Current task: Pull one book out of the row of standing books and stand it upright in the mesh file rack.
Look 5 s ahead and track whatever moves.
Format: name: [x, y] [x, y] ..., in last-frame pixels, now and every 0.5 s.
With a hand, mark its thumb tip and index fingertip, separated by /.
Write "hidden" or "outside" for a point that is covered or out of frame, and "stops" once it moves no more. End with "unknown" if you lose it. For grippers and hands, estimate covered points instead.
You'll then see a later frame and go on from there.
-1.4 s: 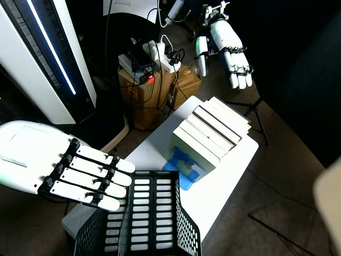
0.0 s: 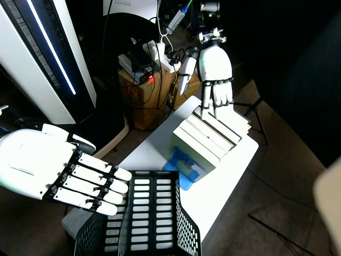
dark gray hardcover book: [201, 144] [198, 141] [195, 138] [189, 133] [183, 129] [180, 126] stops
left robot hand: [94, 150]/[131, 177] [94, 149]/[130, 177] [94, 148]/[129, 178] [93, 148]/[127, 180] [91, 151]/[126, 180] [91, 151]/[126, 176] [105, 137]/[144, 137] [123, 121]/[164, 109] [132, 115]/[175, 95] [138, 109]/[183, 83] [148, 103]/[187, 75]
right robot hand: [181, 94]/[204, 119] [174, 92]/[196, 117] [167, 90]/[188, 115] [157, 84]/[178, 110] [148, 76]/[167, 103] [146, 67]/[165, 94] [181, 62]/[206, 81] [208, 59]/[238, 69] [214, 56]/[243, 63] [215, 54]/[244, 60] [216, 53]/[245, 59]

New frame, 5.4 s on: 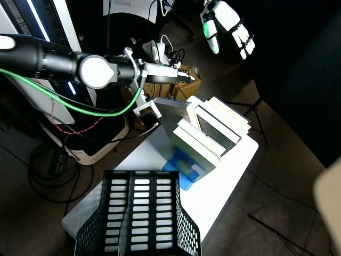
dark gray hardcover book: [180, 125] [180, 125] [180, 126] [181, 127] [180, 126] [175, 119] [182, 109] [186, 102] [184, 100] [177, 102] [161, 117]
left robot hand: [154, 104]/[190, 76] [164, 107]/[187, 93] [169, 115]/[187, 101] [173, 120]/[188, 107] [173, 120]/[187, 107] [168, 115]/[182, 98] [175, 105]/[191, 82] [178, 98]/[198, 71] [173, 94]/[198, 68] [163, 97]/[194, 71] [147, 117]/[179, 93]
right robot hand: [216, 53]/[245, 59] [216, 54]/[244, 59] [216, 54]/[243, 60] [215, 54]/[243, 61] [216, 54]/[243, 60] [216, 54]/[244, 60] [218, 54]/[245, 59] [219, 55]/[247, 60] [219, 56]/[247, 62] [219, 57]/[247, 63] [217, 59]/[246, 66]

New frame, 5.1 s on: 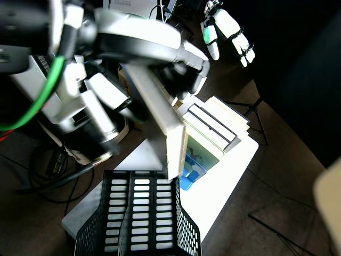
dark gray hardcover book: [157, 122] [141, 149] [152, 192] [160, 206] [160, 220] [149, 233] [151, 233] [156, 229] [161, 226] stops
left robot hand: [143, 123]/[175, 100] [124, 153]/[159, 143] [136, 181]/[166, 181] [146, 196]/[175, 199] [148, 211]/[176, 219] [137, 227]/[166, 240] [135, 227]/[171, 234] [134, 223]/[180, 222] [134, 219]/[189, 209] [144, 157]/[200, 154] [131, 146]/[192, 144]
right robot hand: [216, 60]/[245, 67] [215, 61]/[244, 69] [213, 63]/[241, 71] [212, 64]/[240, 72] [211, 66]/[238, 74] [210, 67]/[237, 76] [209, 68]/[236, 77] [209, 69]/[235, 78] [208, 69]/[234, 78] [210, 67]/[239, 74] [212, 63]/[244, 70]

